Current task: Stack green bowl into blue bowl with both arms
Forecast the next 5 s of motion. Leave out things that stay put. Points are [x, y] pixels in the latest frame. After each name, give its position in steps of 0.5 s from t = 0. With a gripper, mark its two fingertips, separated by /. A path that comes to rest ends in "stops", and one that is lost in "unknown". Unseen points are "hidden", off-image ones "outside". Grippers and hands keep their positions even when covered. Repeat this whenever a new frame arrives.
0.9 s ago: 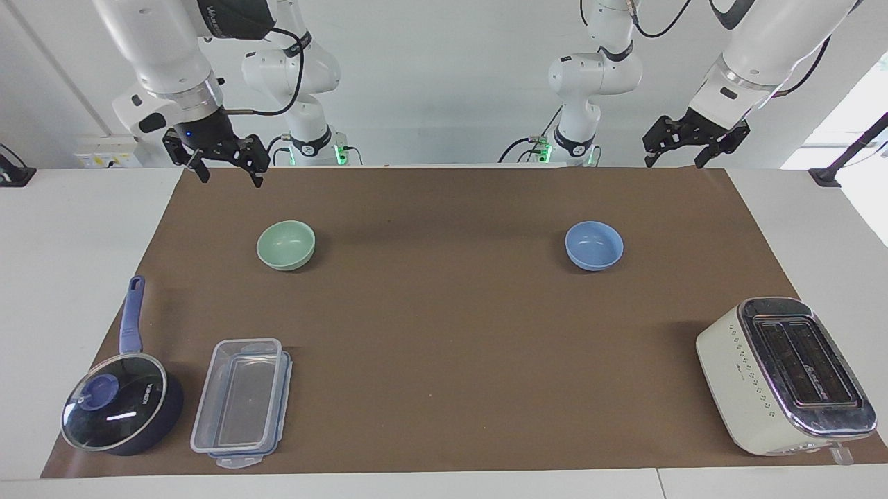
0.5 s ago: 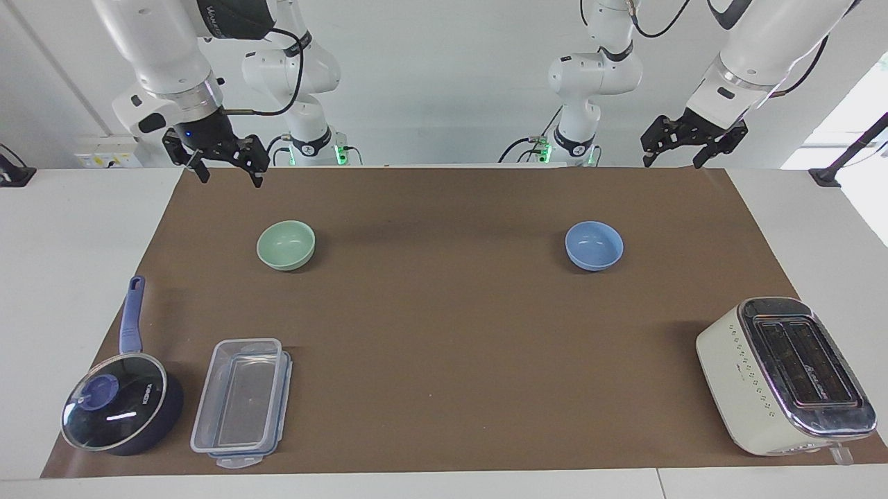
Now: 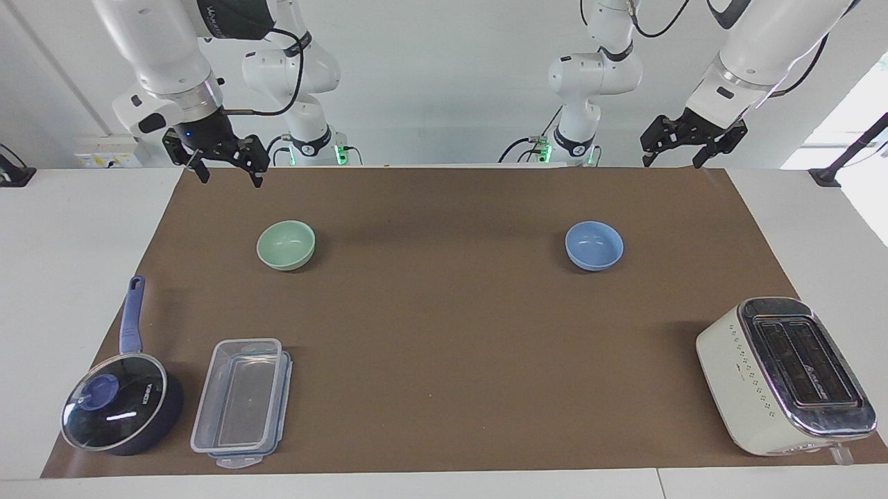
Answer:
green bowl: [286, 245] [286, 245] [286, 245] [286, 245] [286, 245] [287, 244] [291, 235] [285, 227] [312, 220] [388, 217] [437, 224]
blue bowl: [594, 245] [594, 245] [594, 245] [594, 245] [593, 246] [571, 245] [478, 238] [448, 245] [450, 250] stops
robot's left gripper: [650, 163]/[696, 164] [648, 171]/[693, 171] [619, 235]/[657, 236] [603, 243]/[638, 244] [611, 246]/[622, 246] [609, 249]/[610, 249] [497, 239]/[499, 239] [474, 249]/[475, 249] [470, 249]/[479, 249] [499, 235]/[537, 237] [628, 212]/[670, 214]
robot's right gripper: [208, 179]/[257, 184] [211, 184]/[259, 188] [226, 201]/[270, 202] [238, 214]/[278, 215] [242, 233]/[279, 232] [255, 238]/[278, 238] [265, 235]/[267, 235] [249, 227]/[251, 227] [288, 215]/[290, 215] [359, 212]/[361, 212] [412, 223]/[414, 223]

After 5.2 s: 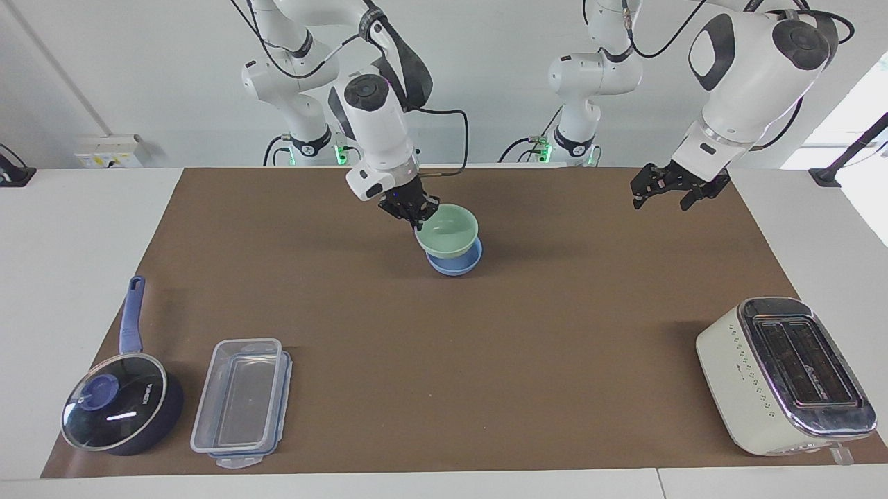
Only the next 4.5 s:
robot's left gripper: [640, 205]/[684, 205] [646, 188]/[691, 188] [644, 171]/[690, 171] [648, 183]/[694, 183] stops
robot's right gripper: [418, 229]/[420, 229] [421, 235]/[423, 235] [428, 240]/[430, 240] [431, 242]/[432, 242] [427, 237]/[433, 238] [412, 231]/[446, 232] [336, 225]/[375, 228] [244, 212]/[291, 215] [217, 203]/[266, 205] [221, 197]/[269, 200]

